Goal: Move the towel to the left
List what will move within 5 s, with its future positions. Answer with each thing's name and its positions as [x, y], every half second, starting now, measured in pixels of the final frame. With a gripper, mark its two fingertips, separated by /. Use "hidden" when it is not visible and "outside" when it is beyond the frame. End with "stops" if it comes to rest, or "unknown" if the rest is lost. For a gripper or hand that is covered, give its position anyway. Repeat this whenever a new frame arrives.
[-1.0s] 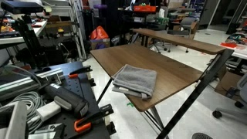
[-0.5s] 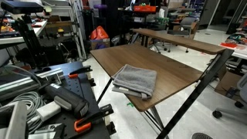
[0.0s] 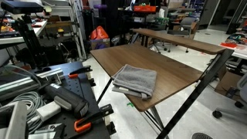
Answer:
gripper: outside outside outside outside outside outside outside outside [117, 38]/[118, 32] [125, 64]/[126, 55] [129, 79]/[130, 69]

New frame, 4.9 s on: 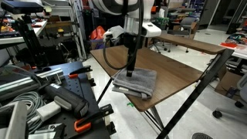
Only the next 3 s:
gray folded towel: [135, 81] [135, 81] [138, 76] [139, 69] [140, 61] [141, 57] [141, 56]
gripper: [129, 76]/[129, 66] [130, 83]/[130, 73] [134, 77]/[134, 69] [137, 71]/[135, 63] [138, 63]/[135, 57] [140, 58]/[137, 53] [141, 52]/[137, 47]

